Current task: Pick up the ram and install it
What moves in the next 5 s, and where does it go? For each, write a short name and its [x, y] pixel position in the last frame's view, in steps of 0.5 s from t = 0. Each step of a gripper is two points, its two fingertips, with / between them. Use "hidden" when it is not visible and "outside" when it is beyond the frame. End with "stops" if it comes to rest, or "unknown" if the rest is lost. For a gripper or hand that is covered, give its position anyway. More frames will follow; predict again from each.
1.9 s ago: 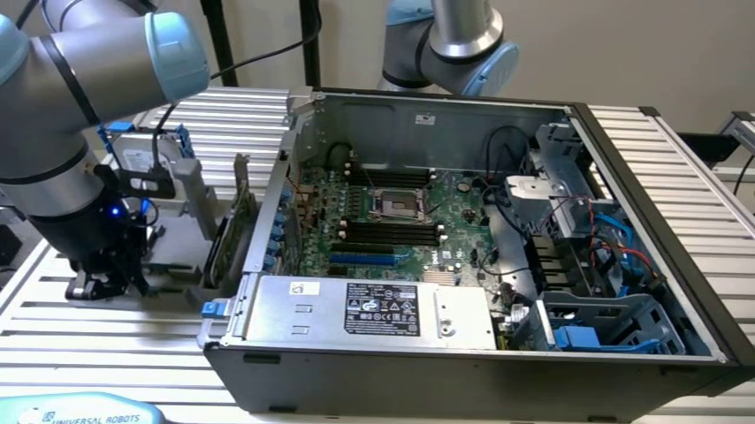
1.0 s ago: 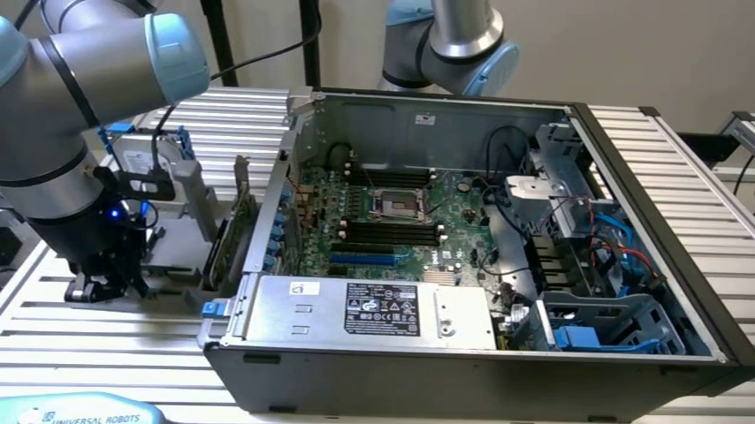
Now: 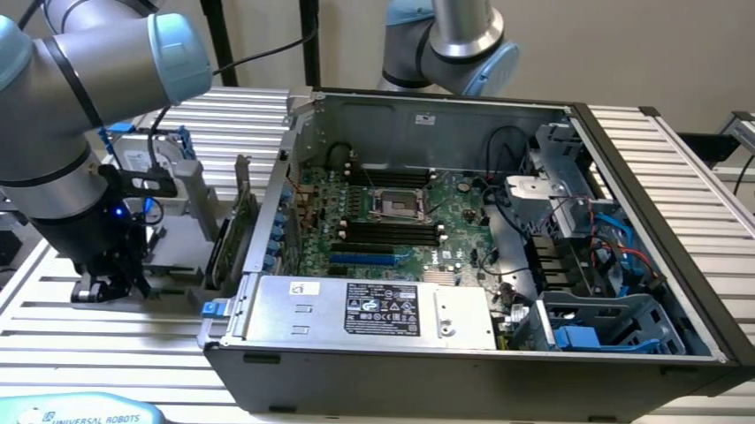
green RAM stick: [132, 292] [132, 292] [131, 291] [127, 287] [121, 277] [118, 268] [116, 259] [114, 250] [114, 240] [116, 232] [122, 223]
gripper: [139, 292]/[138, 295] [139, 292]/[138, 295] [139, 292]/[138, 295] [136, 288]/[135, 290] [131, 280]/[130, 283] [124, 269]/[123, 272] [119, 258]/[117, 260] [117, 248]/[115, 251] [118, 239]/[117, 242] [121, 230]/[120, 233] [128, 221]/[126, 223]

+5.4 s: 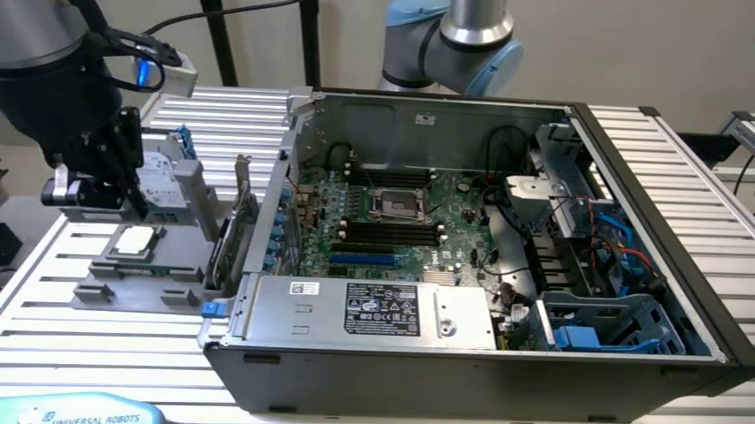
green RAM stick: [129, 216] [139, 205] [156, 196] [176, 187] [197, 179] [220, 174] [243, 169] [267, 169] [291, 169] [315, 169] [338, 173]
gripper: [136, 213]/[134, 216] [148, 203]/[147, 206] [164, 194]/[163, 196] [184, 184]/[183, 187] [206, 176]/[205, 178] [228, 169]/[228, 172] [252, 166]/[251, 168] [275, 165]/[275, 168] [299, 165]/[298, 168] [322, 166]/[322, 169] [345, 169]/[345, 172]

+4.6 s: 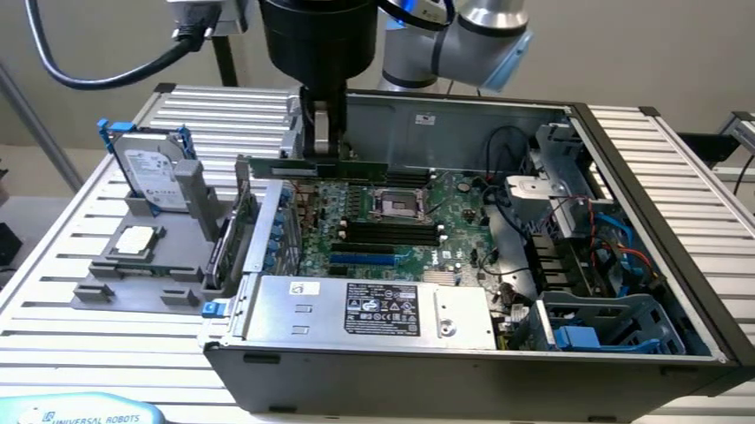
green RAM stick: [320, 170] [342, 174] [365, 178] [375, 175] [379, 167] [382, 160] [386, 156] [393, 157] [399, 161] stops
gripper: [327, 166]/[327, 169] [349, 170]/[350, 173] [371, 174]/[372, 177] [384, 172]/[384, 175] [387, 165]/[387, 167] [389, 157]/[390, 160] [392, 152]/[392, 154] [400, 154]/[400, 156] [408, 158]/[409, 161] stops

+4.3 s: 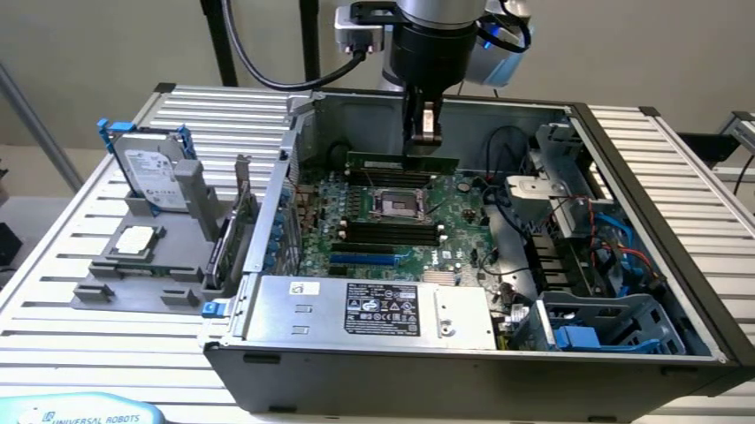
green RAM stick: [402, 164] [402, 164] [402, 164] [402, 164] [402, 165] [401, 168] [401, 171] [400, 175] [399, 178] [399, 182] [398, 187]
gripper: [409, 161]/[410, 163] [409, 161]/[410, 163] [409, 161]/[410, 163] [409, 161]/[410, 163] [409, 161]/[410, 163] [409, 163]/[409, 165] [408, 168]/[408, 170] [407, 173]/[408, 175] [407, 177]/[407, 179] [406, 180]/[406, 182] [405, 185]/[406, 187]

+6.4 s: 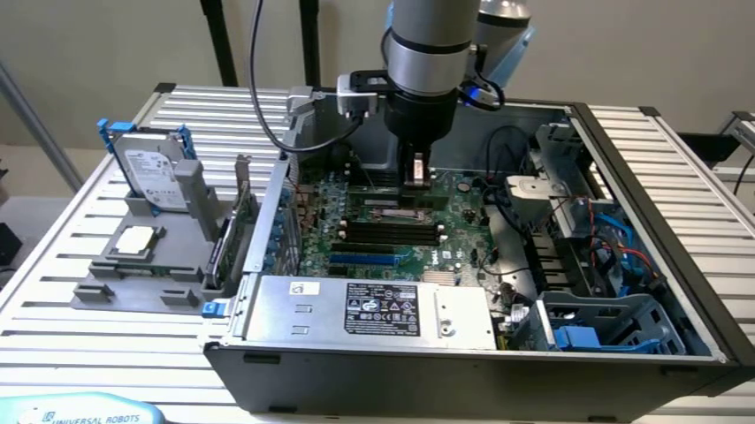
green RAM stick: [398, 199] [397, 206] [396, 212] [395, 218] [395, 221] [395, 224] [394, 226] stops
gripper: [404, 199]/[405, 201] [404, 204]/[404, 206] [403, 209]/[404, 211] [403, 214]/[404, 216] [403, 218]/[403, 220] [403, 221]/[403, 223] [402, 224]/[402, 226] stops

